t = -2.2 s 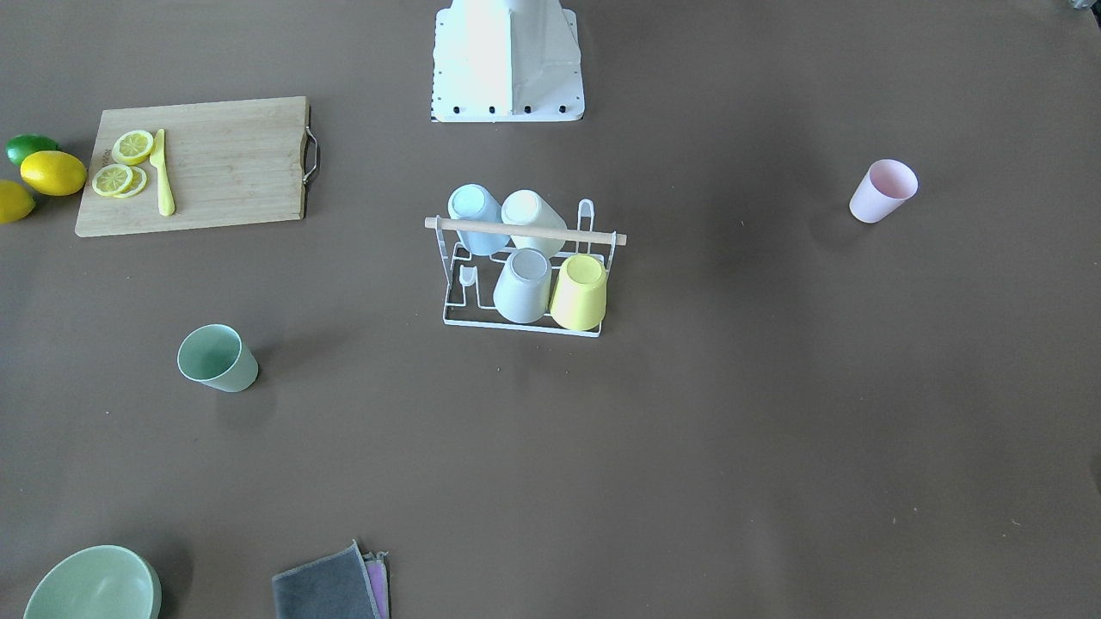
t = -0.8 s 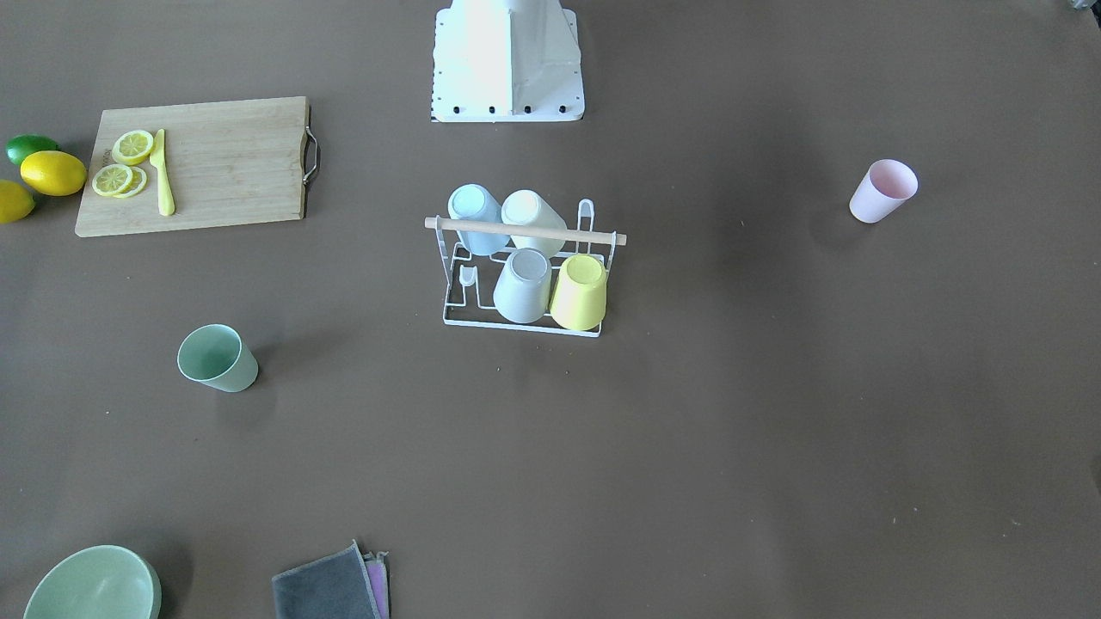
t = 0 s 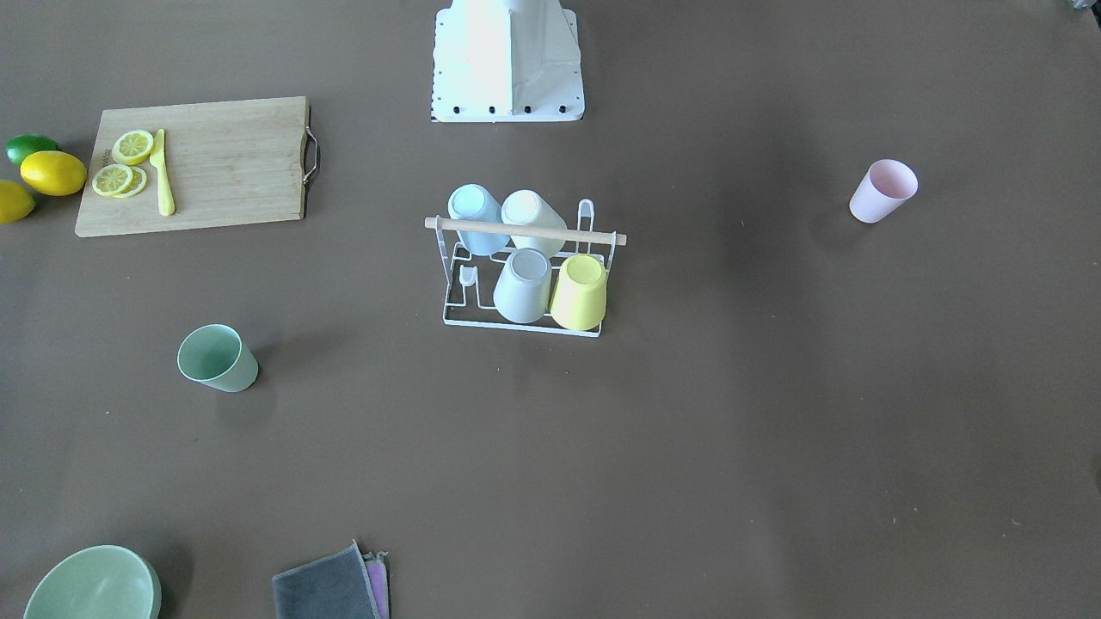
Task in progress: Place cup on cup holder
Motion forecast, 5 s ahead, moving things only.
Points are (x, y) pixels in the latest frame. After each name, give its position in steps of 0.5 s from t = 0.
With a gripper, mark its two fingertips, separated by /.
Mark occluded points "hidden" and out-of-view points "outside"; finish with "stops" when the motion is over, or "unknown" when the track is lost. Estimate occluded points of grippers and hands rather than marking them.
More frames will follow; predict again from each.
robot's left gripper: outside outside outside outside outside outside/(1077, 237) (1066, 270)/(993, 259) (1020, 278)/(959, 254) (957, 270)/(898, 250) (922, 254)/(866, 236) (916, 244)/(860, 226)
robot's right gripper: outside outside outside outside outside outside outside outside (68, 330)/outside (172, 348)/(93, 358) (240, 367)/(162, 390)

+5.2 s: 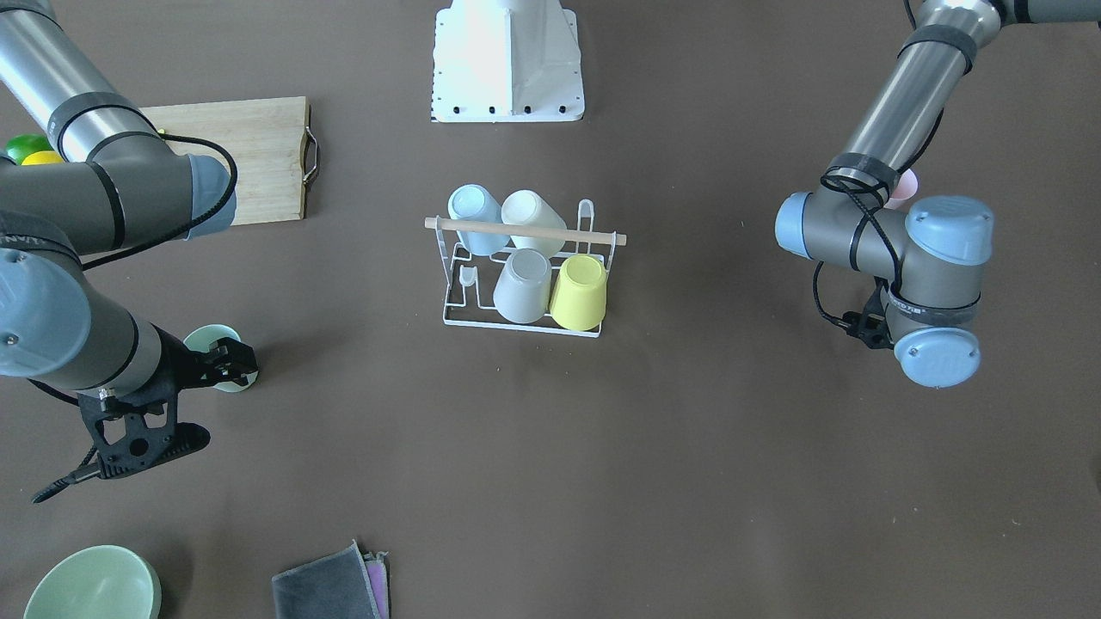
pink cup: (883, 191) (883, 191) (883, 191) (885, 191) (886, 191) (886, 191) (897, 196) (908, 201) (911, 218) (876, 295) (822, 336)
robot's left gripper: (916, 239)/(860, 221) (916, 224)/(861, 206) (920, 212)/(867, 195) (920, 202)/(869, 185) (923, 196)/(872, 179) (915, 194)/(866, 178) (904, 187)/(862, 174) (919, 188)/(883, 178) (933, 206)/(897, 195) (908, 286)/(877, 265) (848, 364)/(814, 336)
robot's right gripper: (243, 378)/(165, 405) (239, 417)/(165, 451) (242, 409)/(173, 436) (264, 386)/(197, 408) (259, 371)/(193, 395) (256, 363)/(190, 389) (258, 362)/(193, 388) (257, 362)/(192, 388) (266, 357)/(203, 384) (262, 353)/(202, 381) (249, 363)/(204, 383)

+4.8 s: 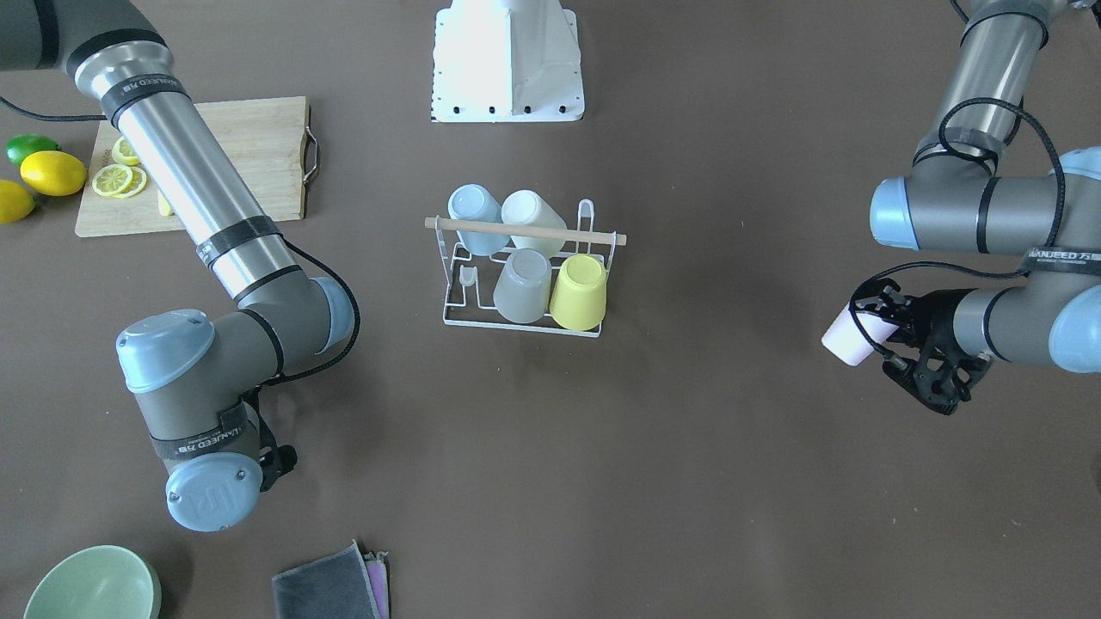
pink cup: (858, 334) (786, 338) (725, 319) (691, 253) (657, 187) (628, 169) (601, 164) (595, 173) (592, 184) (590, 195) (587, 201)
mint green cup: hidden hidden (225, 416) (261, 437) (298, 458) (356, 418) (419, 363) (444, 330) (461, 302) (479, 275) (488, 270)
robot's left gripper: (884, 333)/(852, 307) (807, 372)/(775, 339) (744, 319)/(715, 280) (734, 225)/(701, 184) (680, 190)/(642, 156) (641, 175)/(603, 145) (624, 173)/(586, 144) (612, 187)/(574, 160) (617, 199)/(577, 173) (613, 204)/(575, 179) (609, 212)/(573, 187)
robot's right gripper: (252, 356)/(207, 377) (254, 371)/(208, 392) (270, 407)/(221, 434) (299, 460)/(248, 491) (338, 467)/(282, 502) (404, 440)/(347, 481) (470, 366)/(422, 412) (494, 288)/(458, 339) (512, 258)/(484, 309) (516, 262)/(488, 312) (523, 259)/(497, 307)

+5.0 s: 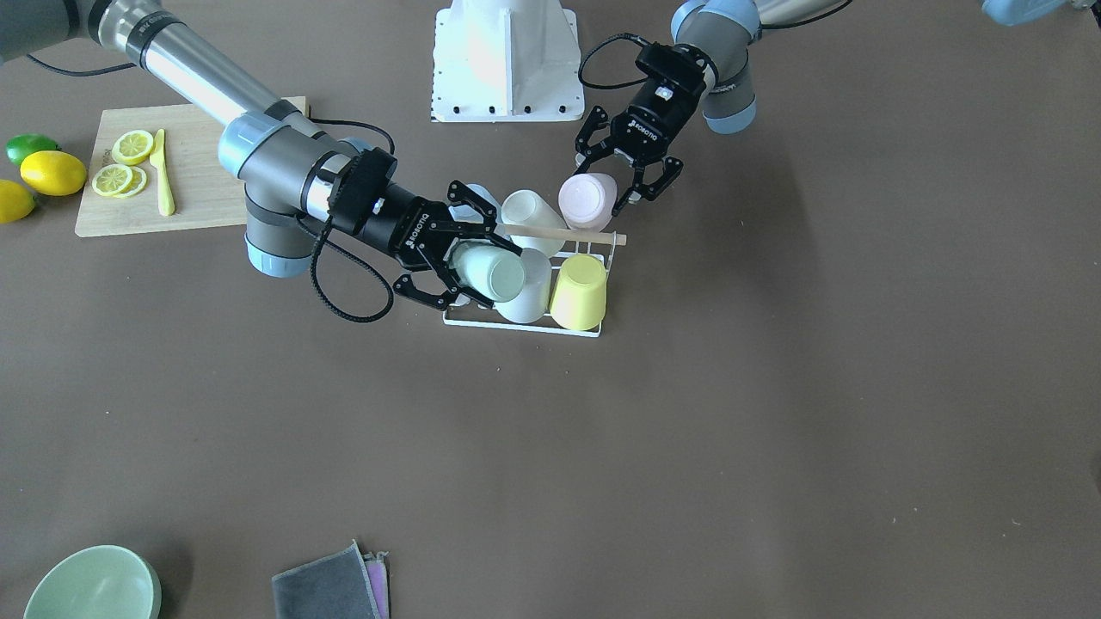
pink cup: (587, 201) (587, 210) (587, 218) (587, 226) stops
mint green cup: (489, 270) (481, 277) (474, 283) (467, 290) stops
robot's left gripper: (610, 212)/(572, 186) (625, 203)/(572, 163) (705, 195)/(654, 154) (850, 265)/(793, 234) (1033, 263)/(973, 253) outside outside outside outside outside outside
robot's right gripper: (523, 259)/(497, 307) (519, 253)/(495, 300) (511, 249)/(486, 296) (491, 239)/(454, 304) (464, 285)/(412, 353) (417, 380)/(341, 440) (358, 427)/(279, 468) (279, 407)/(200, 432) (177, 356)/(94, 360) (26, 319)/outside outside

